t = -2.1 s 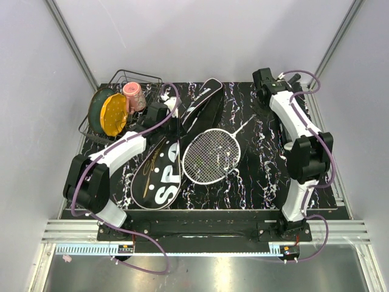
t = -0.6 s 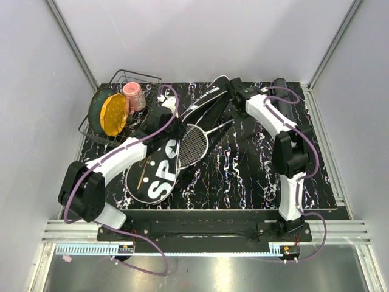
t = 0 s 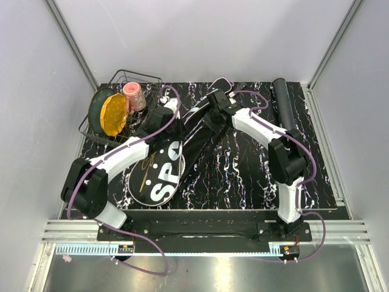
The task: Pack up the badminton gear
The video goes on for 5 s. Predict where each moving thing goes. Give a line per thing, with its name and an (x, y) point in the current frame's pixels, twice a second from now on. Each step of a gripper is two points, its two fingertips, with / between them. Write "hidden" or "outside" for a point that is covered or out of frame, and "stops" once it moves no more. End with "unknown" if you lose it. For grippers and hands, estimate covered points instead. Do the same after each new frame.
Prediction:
white badminton racket: (184, 143) (187, 147) (190, 150) (189, 150) (189, 150) (189, 150) (185, 153) (187, 157) (186, 154) stops
black racket bag: (178, 149) (183, 155) (186, 159) (185, 158) (184, 158) (185, 158) (181, 159) (182, 164) (183, 157) (185, 155) (187, 155)
left gripper: (185, 134)/(186, 131) (189, 137)/(191, 135) (191, 138)/(192, 135) (190, 138)/(191, 135) (191, 138)/(192, 136) (192, 138)/(193, 136) (190, 144)/(192, 142) (192, 149)/(194, 147) (192, 142)/(194, 139) (193, 139)/(194, 136) (195, 139)/(196, 136)
right gripper: (205, 120)/(208, 125) (200, 123)/(203, 128) (199, 127)/(202, 133) (210, 104)/(216, 114) (211, 101)/(218, 110) (210, 101)/(214, 106) (211, 107)/(213, 111) (208, 109)/(211, 113) (209, 117)/(218, 125) (212, 135)/(220, 146) (208, 145)/(212, 151)

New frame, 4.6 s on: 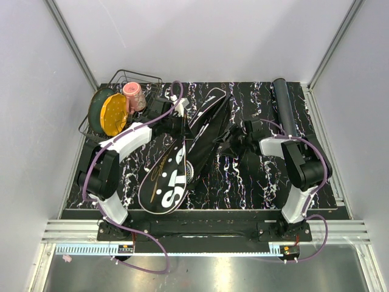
black racket bag: (185, 155) (187, 155) (196, 155) (195, 156) (202, 148) (201, 148) (197, 145) stops
left gripper: (193, 139)/(194, 136) (195, 139)/(196, 136) (187, 133)/(196, 128) (198, 155)/(206, 150) (199, 155)/(207, 150) (208, 150)/(211, 147) (204, 147)/(207, 144) (200, 145)/(203, 142) stops
right gripper: (213, 141)/(219, 153) (205, 147)/(210, 151) (214, 138)/(216, 141) (219, 136)/(221, 139) (223, 133)/(225, 136) (224, 133)/(225, 136) (238, 115)/(243, 125) (268, 107)/(271, 112) (269, 107)/(272, 111) (264, 113)/(267, 116) (266, 112)/(269, 115)

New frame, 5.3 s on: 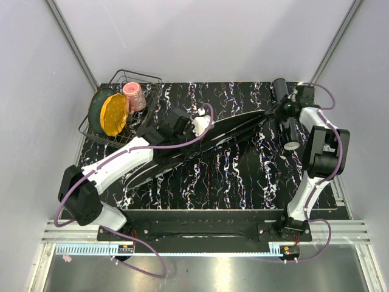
black racket bag: (197, 147) (197, 147) (190, 148) (190, 150) (193, 151) (198, 151) (197, 146) (191, 141) (189, 136) (191, 138) (194, 139)
left gripper: (198, 144)/(201, 142) (198, 143)/(200, 141) (196, 141)/(198, 138) (196, 140)/(198, 138) (188, 148)/(196, 142) (161, 168)/(171, 154) (163, 177)/(168, 164) (161, 167)/(162, 164) (162, 167)/(163, 165) (166, 168)/(167, 165) (169, 167)/(170, 165)
right gripper: (268, 112)/(270, 114) (257, 108)/(263, 119) (217, 130)/(224, 137) (209, 140)/(215, 143) (211, 142)/(214, 145) (212, 142)/(215, 145) (210, 135)/(213, 137) (210, 126)/(213, 128) (197, 138)/(200, 142) (189, 144)/(191, 147) (183, 150)/(186, 152)

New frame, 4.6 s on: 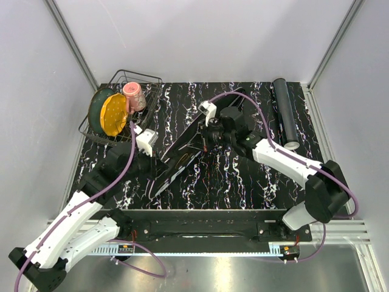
black racket bag: (193, 139) (195, 139) (196, 139) (196, 139) (198, 140) (199, 142) (200, 143) (200, 140) stops
left gripper: (168, 168)/(168, 165) (170, 167)/(170, 164) (170, 167)/(171, 164) (170, 169)/(171, 162) (171, 169)/(173, 161) (173, 169)/(175, 162) (176, 168)/(179, 163) (175, 167)/(178, 161) (176, 164)/(179, 159) (176, 165)/(180, 158) (179, 159)/(180, 157)
right gripper: (187, 144)/(190, 147) (181, 152)/(184, 155) (177, 162)/(179, 165) (173, 162)/(175, 165) (174, 162)/(176, 165) (175, 167)/(177, 169) (177, 171)/(178, 173) (177, 162)/(180, 165) (178, 155)/(181, 158) (180, 156)/(183, 159) (182, 152)/(185, 156)

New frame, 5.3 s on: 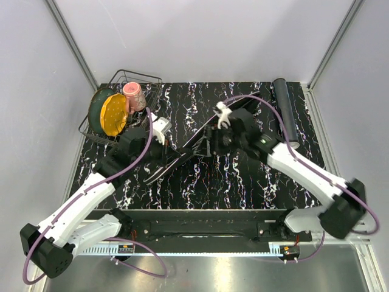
black racket bag: (203, 137) (205, 136) (205, 136) (205, 136) (205, 136) (205, 135) (205, 134) (204, 139) (197, 138) (190, 136) (190, 136)
left gripper: (180, 156)/(181, 154) (181, 155)/(182, 153) (181, 155)/(181, 152) (180, 155)/(181, 152) (179, 157)/(181, 153) (177, 163)/(180, 156) (174, 161)/(175, 158) (169, 162)/(170, 159) (164, 162)/(164, 159) stops
right gripper: (192, 147)/(194, 155) (187, 157)/(189, 161) (184, 157)/(185, 160) (180, 156)/(182, 159) (179, 157)/(180, 160) (178, 156)/(180, 159) (180, 152)/(182, 155) (201, 142)/(202, 144) (231, 129)/(233, 132) (218, 127)/(220, 131) (199, 134)/(201, 137)

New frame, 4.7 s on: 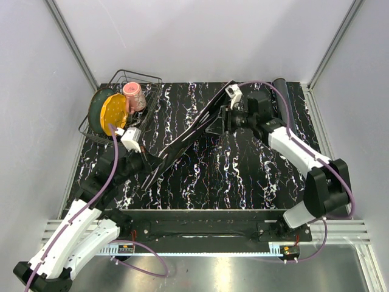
right gripper: (205, 129)/(207, 132) (195, 136)/(197, 139) (194, 133)/(197, 136) (194, 134)/(197, 136) (198, 130)/(201, 133) (194, 131)/(197, 134) stops

